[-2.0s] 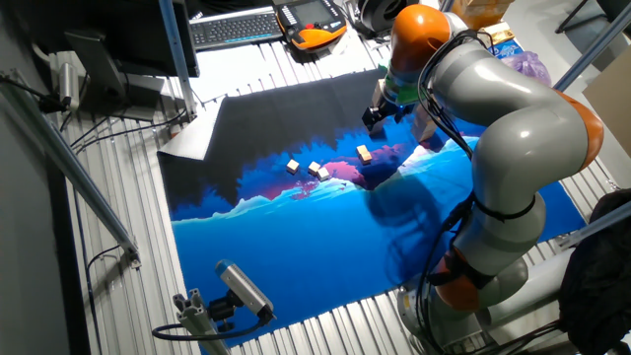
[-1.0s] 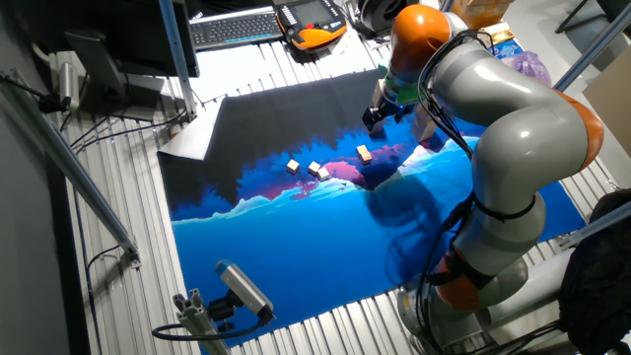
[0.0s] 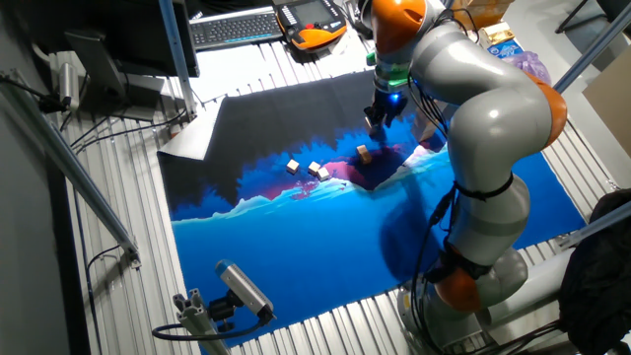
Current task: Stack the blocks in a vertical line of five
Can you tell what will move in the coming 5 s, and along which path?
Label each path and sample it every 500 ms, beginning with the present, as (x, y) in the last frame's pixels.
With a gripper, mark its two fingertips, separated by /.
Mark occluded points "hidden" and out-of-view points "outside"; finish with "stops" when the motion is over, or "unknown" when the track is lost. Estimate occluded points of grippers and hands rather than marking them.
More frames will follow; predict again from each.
gripper: (377, 129)/(386, 125) (381, 127)/(381, 127) (381, 127)/(381, 127) (381, 127)/(381, 127) (381, 127)/(381, 127) (381, 127)/(381, 127) (378, 127)/(382, 127) (365, 137)/(379, 135) (359, 146)/(379, 143) stops

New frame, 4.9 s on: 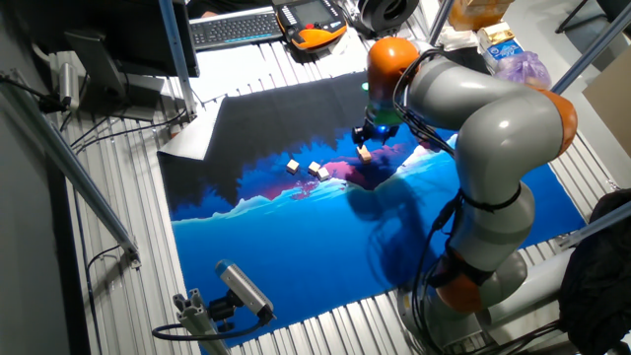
gripper: (360, 146)/(380, 142) (360, 146)/(380, 142) (359, 148)/(378, 144) (359, 148)/(378, 145) (359, 148)/(378, 144) (354, 149)/(373, 145) (356, 156)/(373, 152) (358, 159)/(371, 156) (363, 160)/(370, 157) (366, 165)/(374, 162) (367, 165)/(374, 162)

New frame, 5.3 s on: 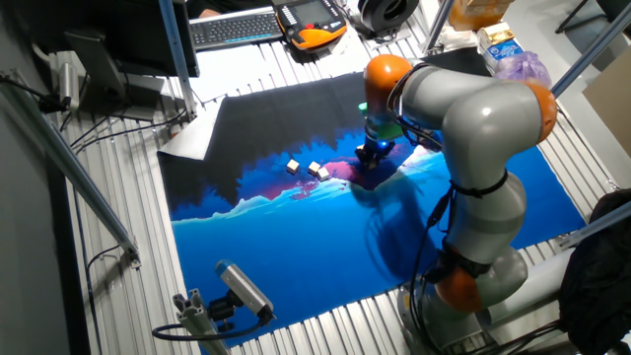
small wooden cube: (372, 163) (374, 170) (373, 181) stops
gripper: (366, 165)/(374, 162) (368, 167)/(375, 165) (372, 182)/(379, 179) (370, 182)/(377, 180) (366, 182)/(379, 180) (361, 174)/(380, 171) (360, 160)/(379, 157) (361, 157)/(379, 154) stops

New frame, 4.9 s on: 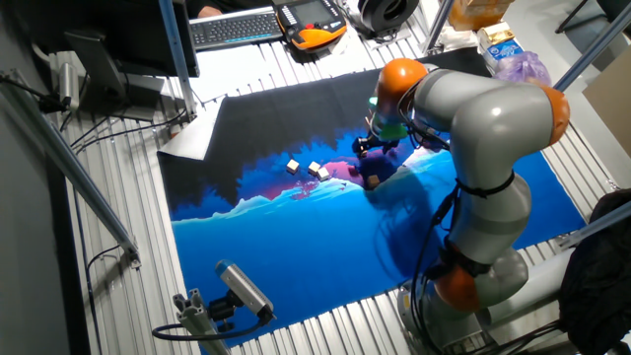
gripper: (358, 155)/(382, 152) (357, 153)/(376, 151) (356, 154)/(374, 152) (356, 155)/(375, 152) (358, 156)/(373, 153) (357, 154)/(373, 151) (354, 150)/(372, 146) (356, 153)/(369, 150) (359, 153)/(367, 151) (364, 154)/(371, 152) (365, 153)/(372, 151)

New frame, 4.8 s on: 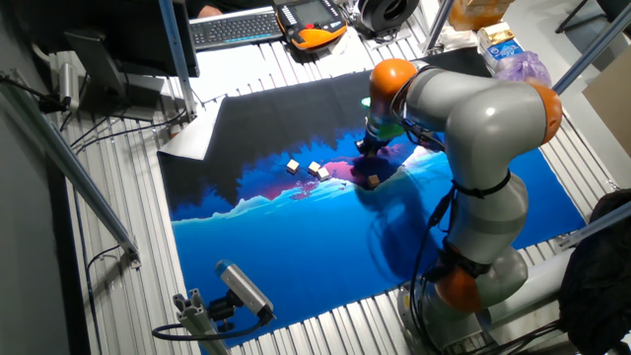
small wooden cube: (370, 152) (370, 152) (370, 153) (372, 158) (374, 168) (375, 175) stops
gripper: (365, 153)/(372, 151) (365, 153)/(372, 152) (365, 153)/(373, 152) (367, 156)/(375, 154) (368, 171)/(375, 169) (372, 175)/(379, 173) (371, 177)/(378, 175) (371, 177)/(378, 175) (370, 177)/(378, 175) (365, 176)/(382, 173) (365, 171)/(380, 169)

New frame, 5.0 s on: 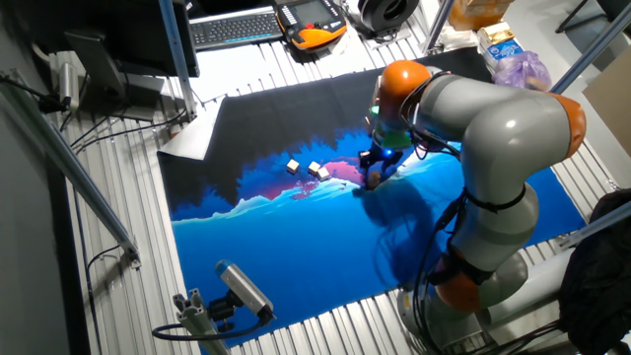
gripper: (365, 171)/(380, 169) (368, 171)/(375, 170) (371, 171)/(371, 171) (372, 170)/(372, 170) (372, 170)/(372, 170) (371, 170)/(371, 170) (371, 170)/(371, 170) (365, 167)/(369, 167) (344, 157)/(357, 158) (324, 156)/(338, 154) (320, 162)/(333, 158)

